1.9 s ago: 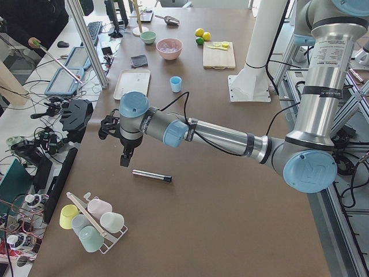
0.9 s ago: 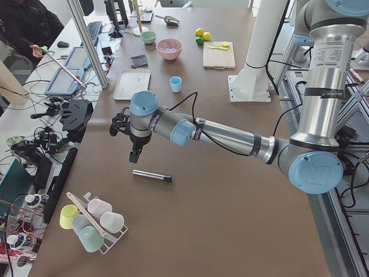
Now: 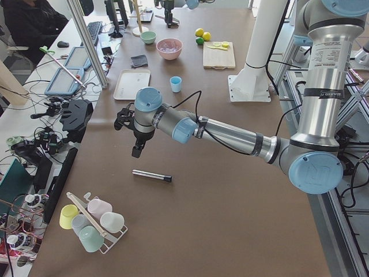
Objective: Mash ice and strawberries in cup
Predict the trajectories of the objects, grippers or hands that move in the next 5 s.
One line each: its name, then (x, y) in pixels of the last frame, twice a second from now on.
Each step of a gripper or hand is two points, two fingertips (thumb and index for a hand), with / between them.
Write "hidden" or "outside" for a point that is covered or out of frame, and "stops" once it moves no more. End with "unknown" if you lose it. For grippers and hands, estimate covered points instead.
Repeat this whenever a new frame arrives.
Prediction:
hand on the right: outside outside outside outside (92, 14)/(98, 14) (81, 12)/(84, 10) (63, 7)/(64, 5) (46, 3)/(44, 0) stops
robot's left gripper: (138, 156)/(146, 139) (139, 157)/(147, 140) (138, 158)/(146, 141) (138, 159)/(146, 142) (138, 159)/(146, 142) (139, 159)/(147, 142) (139, 159)/(147, 142) (139, 159)/(147, 143) (139, 159)/(147, 143) (139, 162)/(147, 145) (138, 164)/(147, 147)
robot's right gripper: (168, 29)/(166, 24) (172, 39)/(169, 33) (172, 50)/(169, 45) (172, 52)/(169, 47) (173, 53)/(170, 48) (173, 54)/(170, 49) (173, 54)/(170, 50) (172, 53)/(170, 50) (171, 53)/(170, 50) (171, 52)/(170, 50) (170, 50)/(169, 48)

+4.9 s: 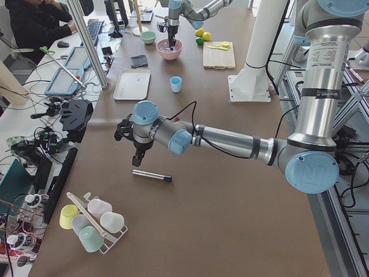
clear ice cube: (171, 48) (172, 58) (172, 67) (173, 74) (174, 76) (176, 78) hidden hidden hidden hidden hidden
robot's right gripper: (170, 51)/(169, 49) (168, 50)/(167, 48) (170, 68)/(169, 65) (172, 79)/(172, 76) (173, 79)/(172, 77) (175, 80)/(174, 77) (169, 68)/(168, 61) (176, 54)/(172, 48) (175, 51)/(171, 45) (173, 52)/(169, 47) (172, 53)/(169, 49)

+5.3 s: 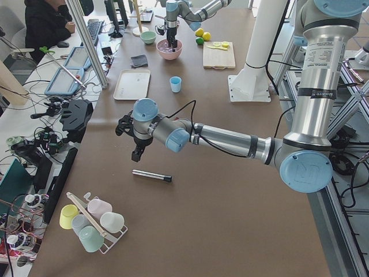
clear ice cube: (174, 50) (174, 50) (174, 50) (174, 50) (174, 50) (174, 50) (172, 51) (168, 54) (167, 59) (171, 70) hidden
hand on the left: (72, 23)/(75, 24) (72, 23)/(75, 24) (72, 24)/(75, 24) (64, 20)/(67, 20) (39, 9)/(41, 6) (22, 4)/(24, 1) (17, 3)/(19, 0) (16, 3)/(18, 0) (16, 4)/(18, 0) (16, 4)/(18, 0) (21, 8)/(24, 4)
robot's right gripper: (173, 53)/(169, 48) (174, 52)/(171, 48) (176, 53)/(172, 50) (176, 53)/(173, 50) (176, 54)/(174, 51) (175, 53)/(174, 51) (173, 47)/(172, 46) (168, 49)/(167, 47) (166, 62)/(165, 60) (172, 75)/(171, 72) (174, 77)/(174, 75)

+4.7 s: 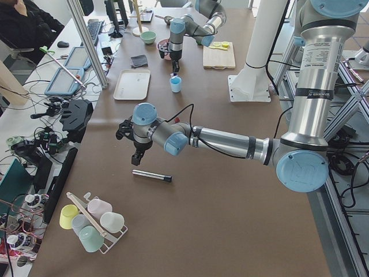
hand on the left: (17, 5)/(18, 1) (25, 10)/(28, 7) (34, 16)/(38, 13) (44, 24)/(48, 22) (54, 36)/(58, 35) outside outside outside outside outside outside
hand on the right: outside outside outside (70, 20)/(74, 21) (88, 16)/(93, 16) outside outside outside outside outside outside
robot's left gripper: (138, 163)/(147, 148) (138, 164)/(147, 148) (137, 163)/(146, 148) (134, 146)/(143, 132) (151, 116)/(158, 104) (173, 111)/(178, 101) (172, 115)/(177, 106) (168, 122)/(173, 113) (172, 124)/(176, 114) (175, 125)/(178, 119) (175, 115)/(176, 111)
robot's right gripper: (173, 76)/(173, 74) (174, 78)/(173, 75) (173, 80)/(171, 74) (161, 59)/(159, 53) (154, 27)/(151, 23) (165, 10)/(160, 7) (175, 6)/(170, 3) (177, 6)/(172, 2) stops

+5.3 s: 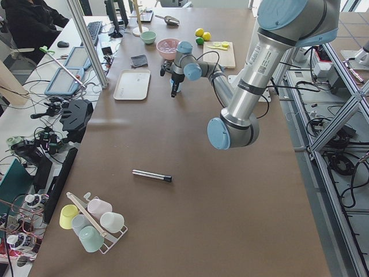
robot's left gripper: (173, 97)/(174, 94) (168, 74)/(169, 71) (167, 77)/(168, 73) (174, 82)/(175, 78) (177, 82)/(178, 78) (173, 85)/(174, 75) (151, 122)/(154, 110) (133, 171)/(140, 157) (134, 178)/(141, 164) (140, 183)/(147, 169) (145, 180)/(149, 171)

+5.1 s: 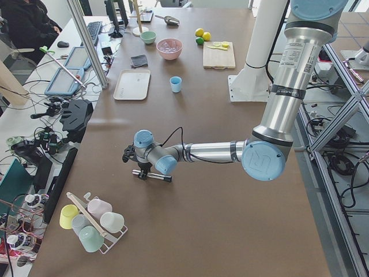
steel muddler with black tip: (152, 175) (148, 148) (144, 121) (140, 95) (151, 82) (162, 68) (166, 64) (168, 61) (169, 67) stops
robot's left gripper: (146, 178)/(149, 171) (143, 169)/(145, 165) (133, 128)/(134, 124) (139, 81)/(140, 77) (159, 66)/(159, 63) (158, 68)/(158, 64) (161, 69)/(161, 65) (164, 61)/(164, 58) (165, 66)/(164, 63) (168, 71)/(168, 67) (167, 72)/(167, 68)

